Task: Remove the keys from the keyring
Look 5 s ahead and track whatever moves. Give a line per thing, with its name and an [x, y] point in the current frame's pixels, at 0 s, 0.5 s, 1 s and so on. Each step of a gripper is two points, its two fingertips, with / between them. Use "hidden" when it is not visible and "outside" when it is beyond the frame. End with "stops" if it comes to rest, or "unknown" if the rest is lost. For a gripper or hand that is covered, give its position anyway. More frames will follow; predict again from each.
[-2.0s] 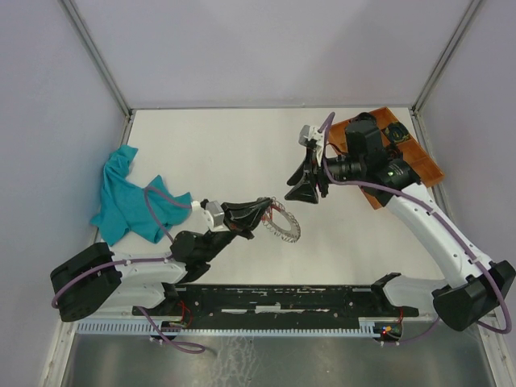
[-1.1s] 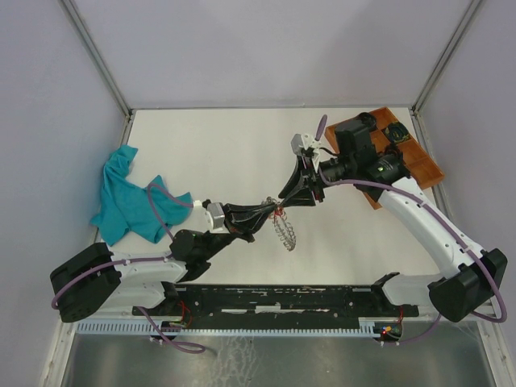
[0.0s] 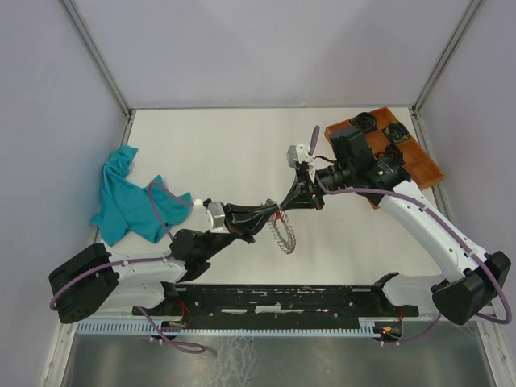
large metal keyring with tagged keys: [281, 227] [292, 224] [304, 221] [307, 229] [308, 229] [308, 228] [304, 229] [300, 229] [290, 227] [280, 225] [278, 225]
robot's left gripper: [277, 205]/[277, 205] [278, 207]/[281, 213] [286, 213]/[290, 220] [291, 207]/[295, 214] [296, 206]/[299, 211] [300, 209]/[301, 213] [301, 211]/[301, 211] [293, 213]/[293, 213] [285, 210]/[285, 210] [279, 203]/[279, 203] [279, 203]/[279, 203]
robot's right gripper: [281, 206]/[281, 206] [290, 208]/[290, 208] [300, 206]/[300, 206] [303, 209]/[303, 209] [303, 211]/[303, 211] [303, 211]/[303, 211] [302, 212]/[302, 211] [306, 210]/[304, 196] [290, 208]/[289, 196] [285, 204]/[284, 196] [281, 200]/[281, 195]

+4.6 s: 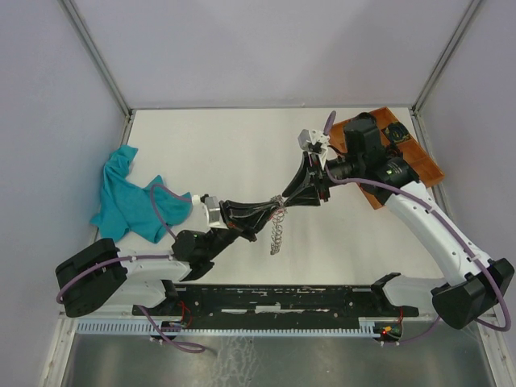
large metal keyring with tagged keys: [277, 225] [279, 225] [280, 225] [287, 227] [294, 230] [301, 238] [302, 238] [300, 235] [295, 236] stops
robot's left gripper: [278, 202]/[278, 202] [279, 203]/[279, 203] [279, 203]/[279, 203] [270, 205]/[275, 215] [279, 216]/[282, 220] [293, 212]/[295, 218] [295, 214]/[299, 224] [298, 213]/[300, 218] [298, 214]/[299, 217] [295, 214]/[296, 217] [291, 213]/[293, 218]
robot's right gripper: [284, 202]/[283, 194] [281, 201]/[280, 197] [281, 201]/[281, 201] [292, 208]/[292, 208] [302, 215]/[302, 215] [302, 216]/[302, 216] [299, 216]/[299, 216] [297, 217]/[297, 217] stops

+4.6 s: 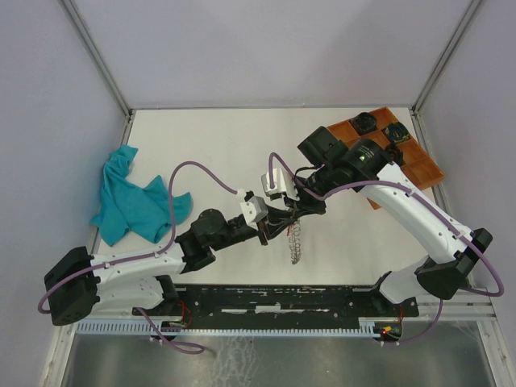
robot's left gripper: [295, 214]/[296, 217] [291, 213]/[293, 218] [292, 217]/[294, 220] [294, 219]/[295, 222] [295, 221]/[295, 221] [285, 226]/[285, 226] [284, 223]/[284, 223] stops
robot's right gripper: [294, 216]/[294, 216] [294, 217]/[294, 217] [294, 218]/[294, 218] [294, 220]/[294, 220] [294, 220]/[294, 220] [291, 209]/[290, 202] [294, 224]/[291, 217] [295, 238]/[293, 234] [301, 224]/[298, 213] [289, 219]/[287, 211] [285, 223]/[284, 219]

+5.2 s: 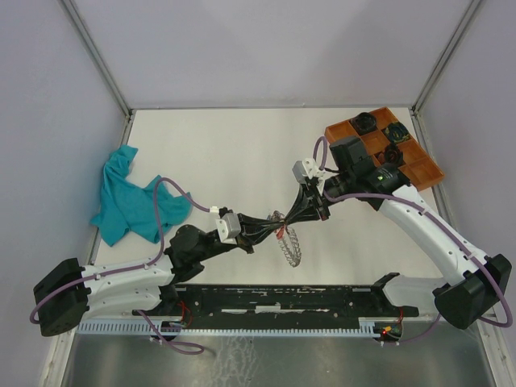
large metal keyring with tagged keys: [286, 239] [288, 242] [289, 247] [282, 256] [279, 262] [279, 262] [279, 262] [279, 261] [279, 258] [280, 254] [280, 253]
robot's left gripper: [283, 221]/[283, 221] [282, 218]/[284, 223] [278, 220]/[281, 226] [267, 221]/[271, 227] [245, 225]/[251, 228] [231, 227]/[240, 228] [229, 231]/[238, 232] [229, 231]/[237, 232] [233, 235]/[241, 236] [238, 236]/[245, 237] [234, 235]/[241, 235]
robot's right gripper: [284, 222]/[284, 222] [285, 220]/[285, 220] [286, 222]/[286, 222] [289, 229]/[288, 228] [291, 264]/[284, 252] [272, 253]/[269, 241] [265, 239]/[266, 231] [267, 242]/[268, 239] [280, 222]/[280, 222] [272, 239]/[272, 232] [261, 252]/[262, 245]

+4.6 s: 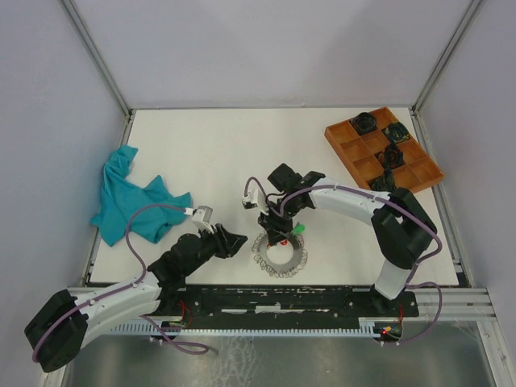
large metal keyring with tagged keys: [280, 253] [280, 253] [280, 253] [280, 253] [282, 252] [280, 244] [282, 242] [287, 241] [293, 237] [288, 235] [283, 232]
robot's left gripper: [238, 235]/[246, 236] [232, 234]/[240, 234] [231, 235]/[239, 235] [231, 234]/[239, 234] [231, 234]/[239, 234] [235, 231]/[243, 232] [241, 218]/[248, 228] [250, 221]/[259, 236] [259, 211]/[270, 232] [286, 214]/[288, 240] [293, 228]/[292, 232]
robot's right gripper: [270, 244]/[270, 237] [262, 254]/[263, 247] [278, 271]/[271, 262] [277, 275]/[271, 269] [270, 272]/[270, 272] [274, 246]/[274, 246] [283, 229]/[283, 229] [286, 223]/[286, 223] stops

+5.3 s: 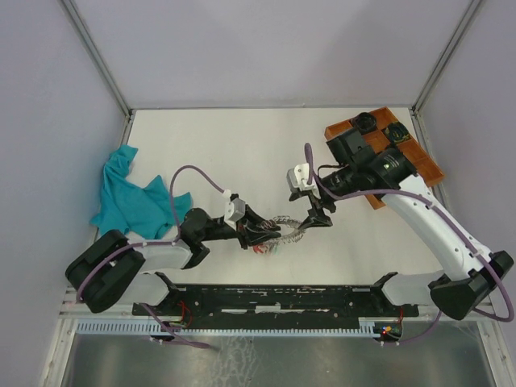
large metal keyring with tagged keys: [281, 231] [282, 230] [283, 230] [285, 227] [287, 224] [293, 215] stops
robot's left gripper: [281, 229]/[281, 233] [282, 227]/[283, 230] [282, 225]/[284, 229] [264, 220]/[271, 236] [248, 216]/[259, 234] [258, 230]/[265, 241] [269, 221]/[277, 232] [273, 218]/[279, 227] [270, 218]/[276, 224] [269, 217]/[276, 224] [267, 214]/[274, 221]
robot's right gripper: [298, 227]/[290, 201] [287, 227]/[285, 199] [288, 224]/[288, 224] [292, 223]/[292, 223] [295, 219]/[295, 219] [303, 208]/[303, 208] stops

